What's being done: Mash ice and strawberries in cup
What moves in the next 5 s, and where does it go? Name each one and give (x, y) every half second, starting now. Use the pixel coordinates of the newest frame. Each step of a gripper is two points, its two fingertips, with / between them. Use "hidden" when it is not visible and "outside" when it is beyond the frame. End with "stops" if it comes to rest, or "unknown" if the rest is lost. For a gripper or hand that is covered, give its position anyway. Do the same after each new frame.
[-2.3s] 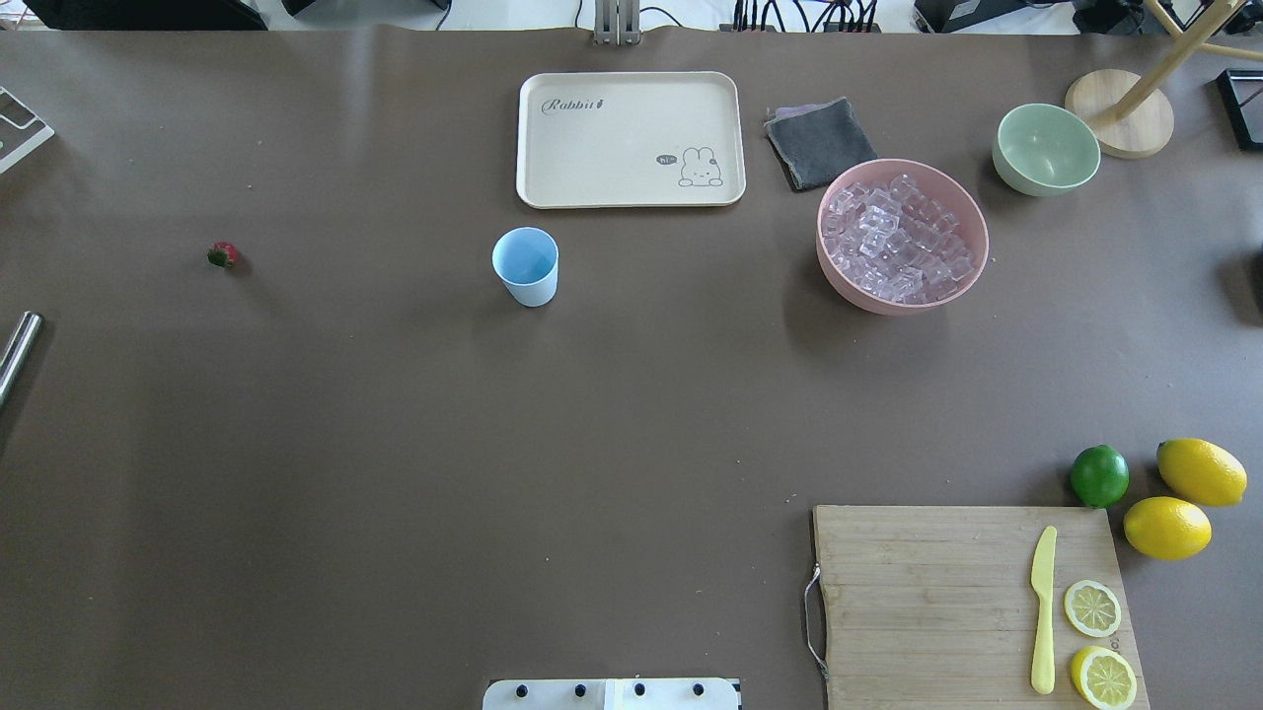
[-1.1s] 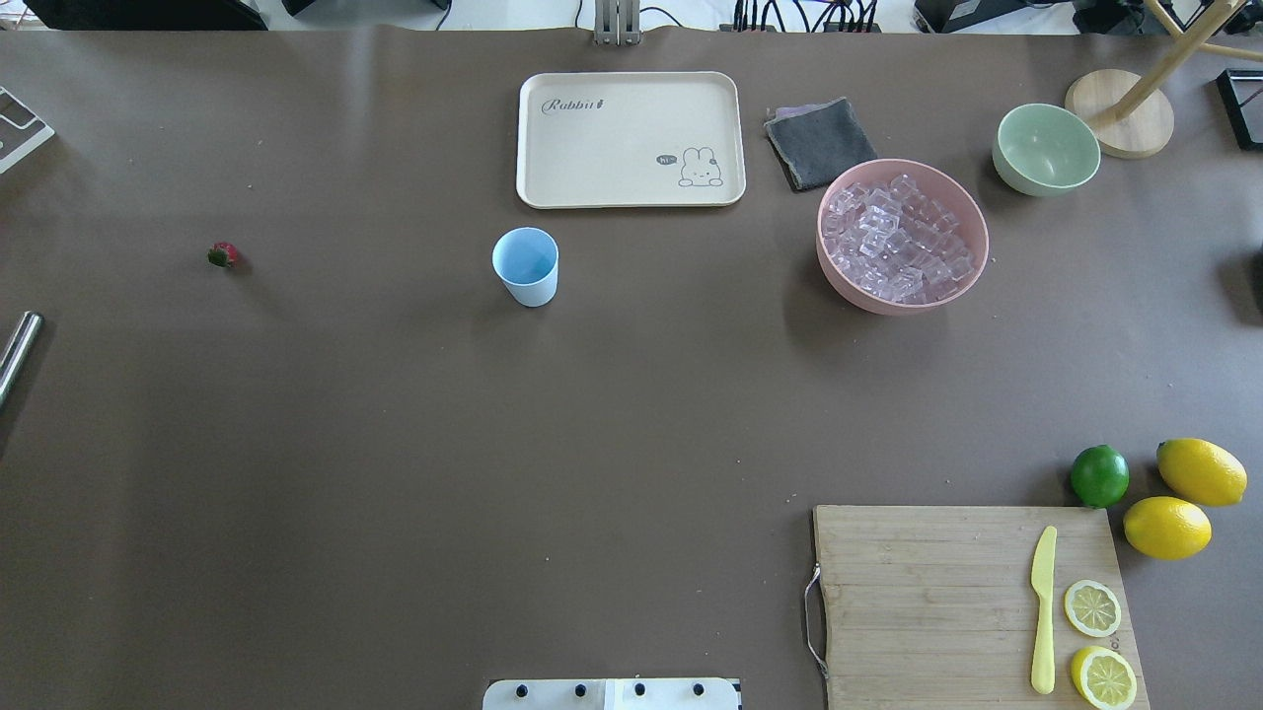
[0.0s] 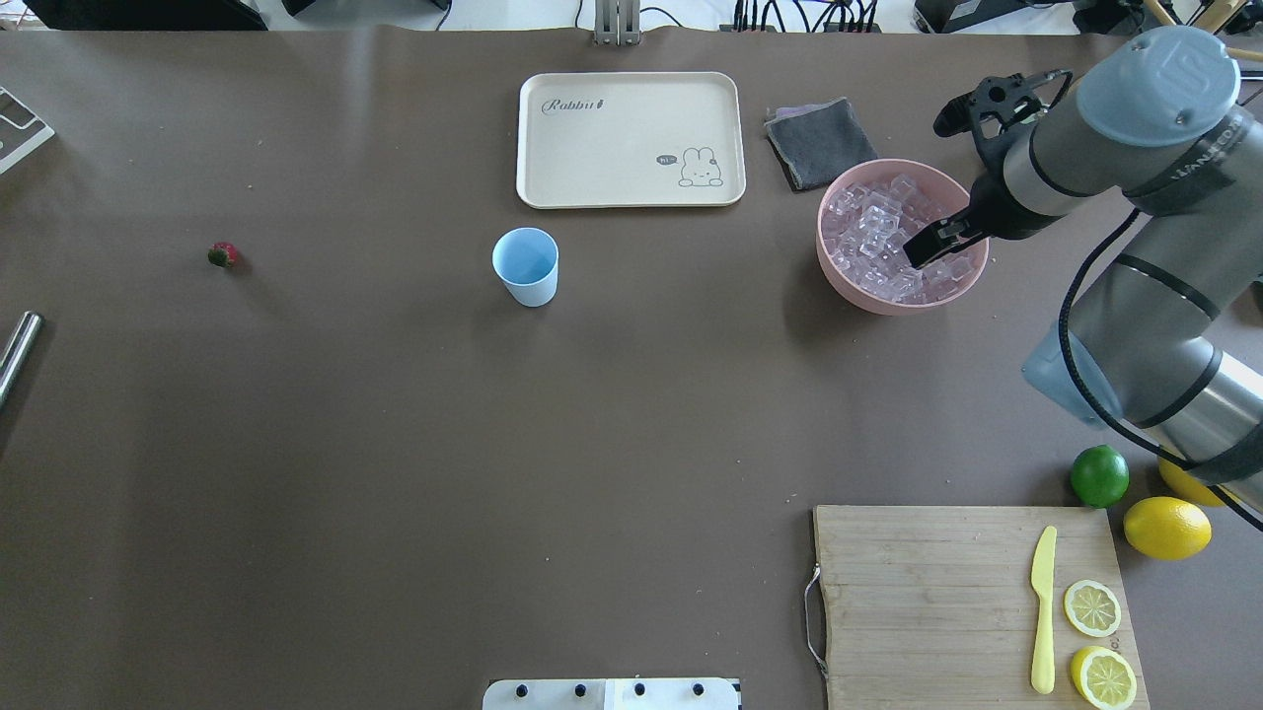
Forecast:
robot's right gripper: (922, 259)/(991, 230) (906, 272)/(963, 232) (905, 261)/(953, 220) (920, 260)/(961, 223) (930, 268)/(976, 226) (920, 273)/(973, 228) (920, 278)/(977, 238) (911, 287)/(966, 251) (917, 283)/(961, 254) (927, 277)/(962, 255) (935, 267)/(959, 252)

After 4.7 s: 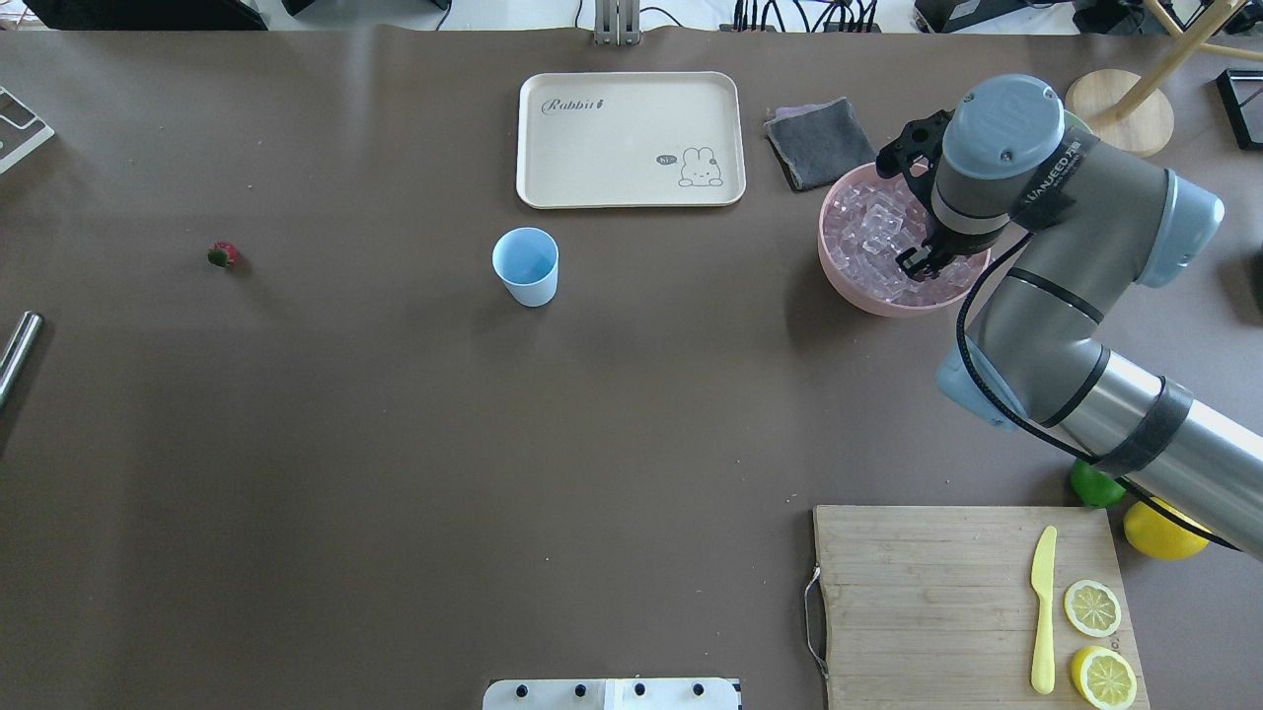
clear ice cube: (918, 272) (916, 272) (906, 263) (857, 231) (692, 204) (568, 222) hidden hidden hidden hidden (529, 274)
robot's right gripper: (931, 271)/(963, 251) (935, 267)/(955, 255) (929, 261)/(945, 251) (869, 220)/(886, 211) (694, 193)/(712, 187) (572, 209)/(590, 205) (531, 238)/(549, 234) (520, 250)/(538, 247) (517, 250)/(545, 244) (501, 248)/(567, 233) (595, 226)/(656, 209)

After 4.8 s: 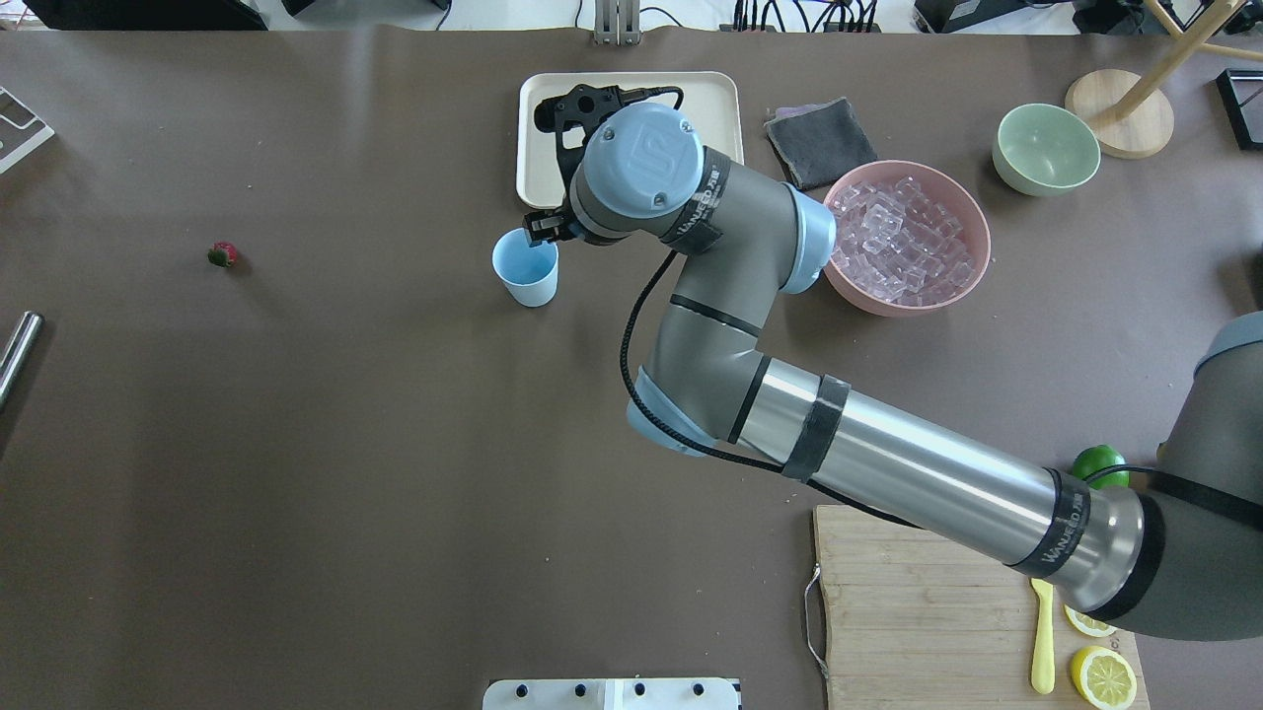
clear ice cube: (872, 223) hidden (872, 223) (872, 223) (872, 223) (872, 223) (865, 226) (865, 224) (868, 221) (871, 218) (845, 200)
robot's right gripper: (551, 233)/(614, 217) (717, 217)/(775, 196) (844, 232)/(899, 208) (901, 252)/(953, 225) (871, 234)/(921, 206) (855, 219)/(902, 195) (850, 222)/(892, 201) (857, 222)/(890, 204) (867, 226)/(893, 213) (867, 221)/(889, 210) (861, 192)/(884, 182)

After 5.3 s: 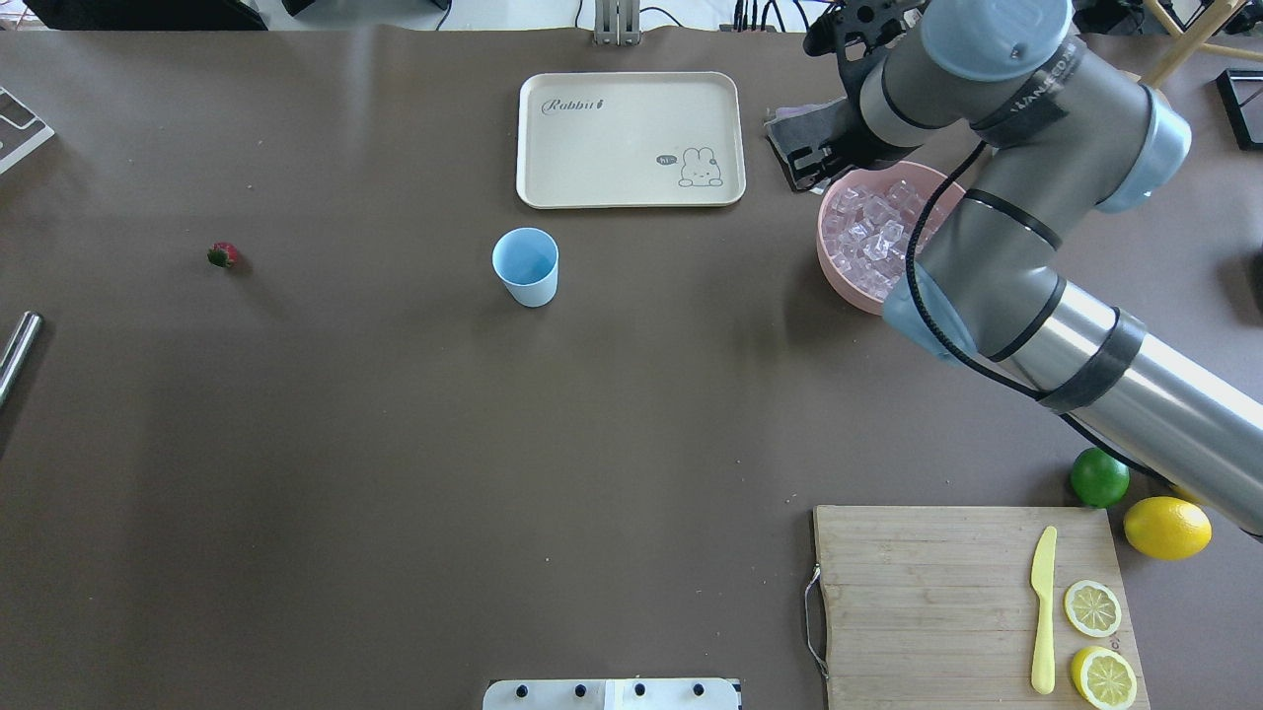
clear ice cube: (821, 185) (644, 188) (513, 217) hidden (523, 264) stops
robot's right gripper: (809, 179)/(833, 171) (625, 181)/(652, 175) (510, 209)/(536, 204) (502, 243)/(527, 238) (497, 245)/(547, 235) (593, 245)/(660, 227) (814, 225)/(874, 192) (888, 226)/(938, 189) (884, 225)/(923, 185) (877, 241)/(909, 201) (884, 240)/(906, 211)

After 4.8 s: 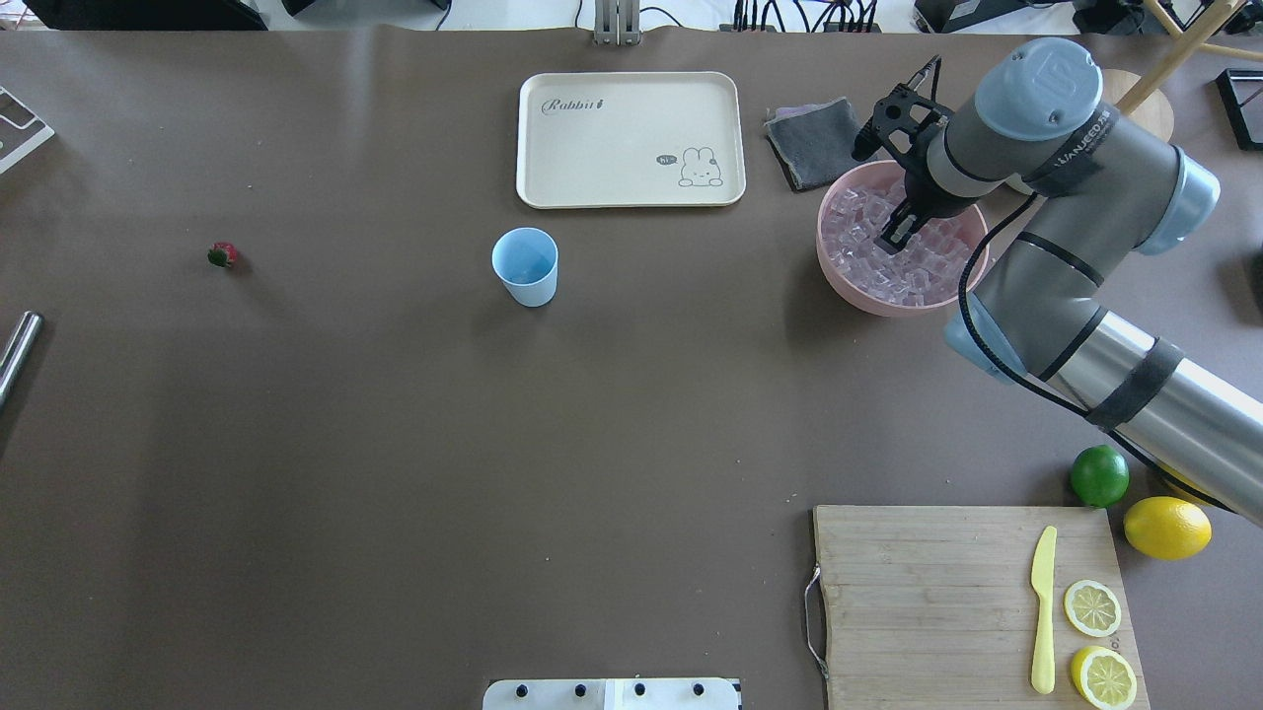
clear ice cube: (892, 245) (894, 246) (894, 246) (877, 220) hidden hidden hidden hidden (531, 268) stops
robot's right gripper: (883, 240)/(907, 209) (885, 241)/(903, 218) (886, 237)/(897, 223) (874, 216)/(886, 203) (724, 220)/(741, 211) (530, 252)/(550, 246) (507, 256)/(527, 250) (514, 247)/(534, 241) (512, 246)/(546, 239) (584, 237)/(656, 220) (786, 193)/(850, 169)

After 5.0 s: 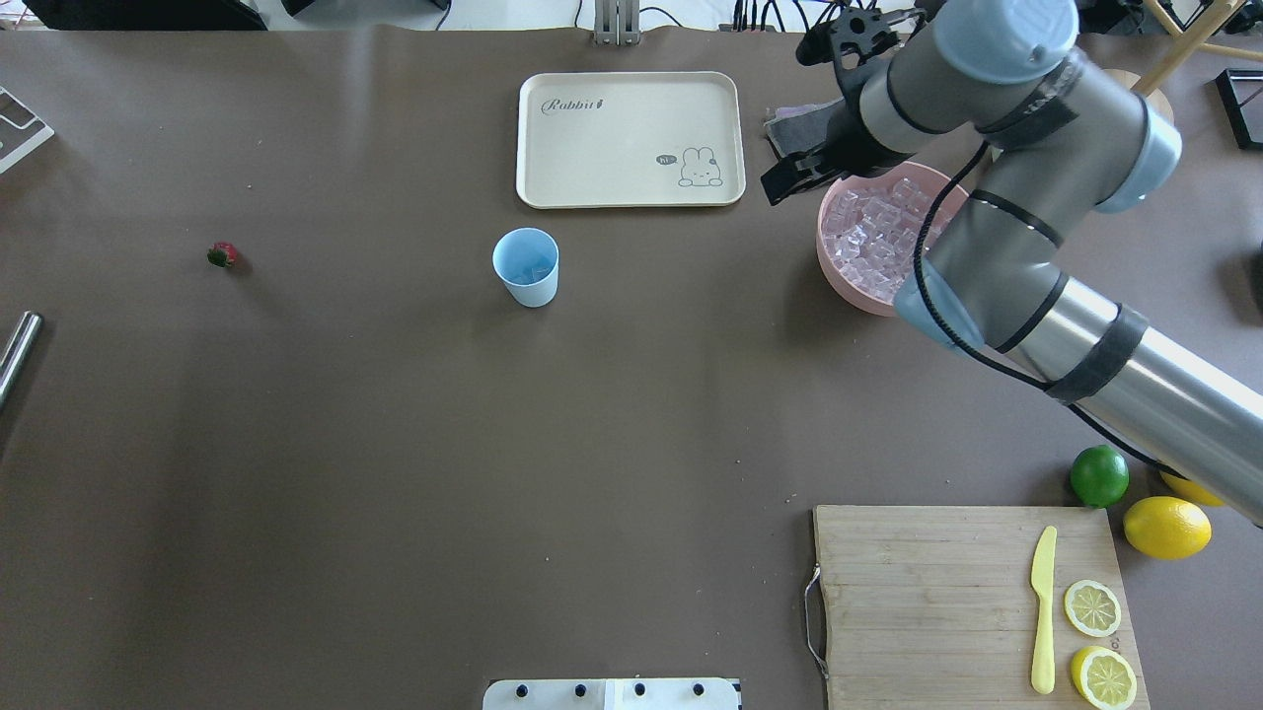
robot's left gripper: outside outside outside/(36, 184) (12, 162)/(86, 159) (11, 162)/(88, 162) (34, 183)/(110, 185) (101, 233)/(172, 241) (128, 232)/(197, 242) (141, 233)/(210, 246) (166, 239)/(230, 253) (177, 239)/(237, 255)
robot's right gripper: (779, 194)/(844, 170) (1024, 178)/(1082, 148) outside outside outside outside outside stops

